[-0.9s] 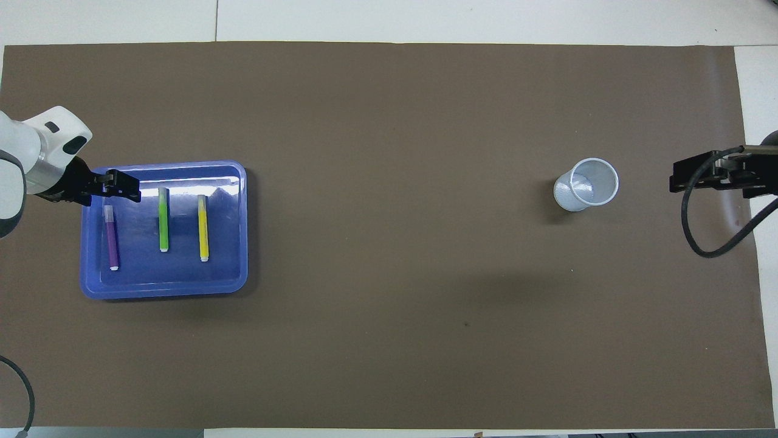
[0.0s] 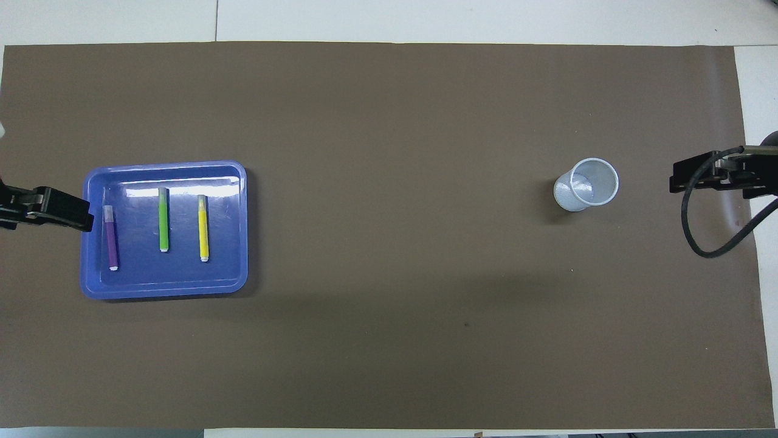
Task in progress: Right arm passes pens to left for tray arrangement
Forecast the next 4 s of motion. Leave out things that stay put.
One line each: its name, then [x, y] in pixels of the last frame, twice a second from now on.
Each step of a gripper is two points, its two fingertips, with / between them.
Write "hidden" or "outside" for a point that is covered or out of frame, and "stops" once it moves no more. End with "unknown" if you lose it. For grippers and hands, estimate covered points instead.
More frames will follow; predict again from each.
robot's left gripper: [86, 220]/[15, 219] [107, 229]/[41, 229] [90, 226]/[21, 227] [83, 225]/[14, 227] [80, 224]/[11, 226] [80, 224]/[11, 226] [80, 222]/[11, 224] [79, 222]/[10, 225] [73, 222]/[4, 225]

